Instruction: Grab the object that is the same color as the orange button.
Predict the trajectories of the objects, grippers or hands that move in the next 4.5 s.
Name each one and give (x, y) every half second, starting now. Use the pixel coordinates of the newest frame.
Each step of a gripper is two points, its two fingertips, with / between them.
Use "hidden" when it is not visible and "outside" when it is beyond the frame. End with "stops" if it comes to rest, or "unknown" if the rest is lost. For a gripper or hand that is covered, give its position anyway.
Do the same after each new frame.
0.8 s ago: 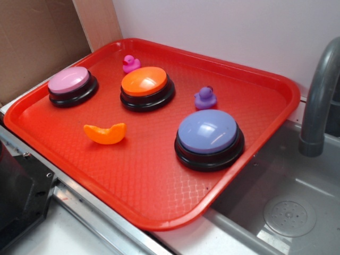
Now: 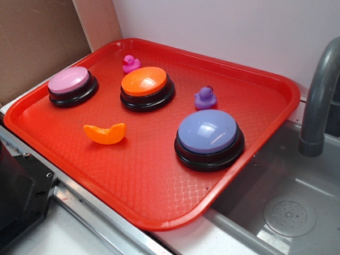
orange toy fruit slice: (106, 134) (106, 134) (106, 134) (106, 134) (106, 134) (106, 134) (106, 135) (106, 135) (90, 102) (50, 21)
robot's right gripper: outside outside/(75, 18) (72, 46)/(72, 75) (98, 94)/(94, 119) (98, 111)/(92, 135) (98, 120)/(91, 146) (109, 133)/(101, 160) (110, 140)/(106, 157) (94, 117)/(95, 129) (53, 28)/(63, 36)

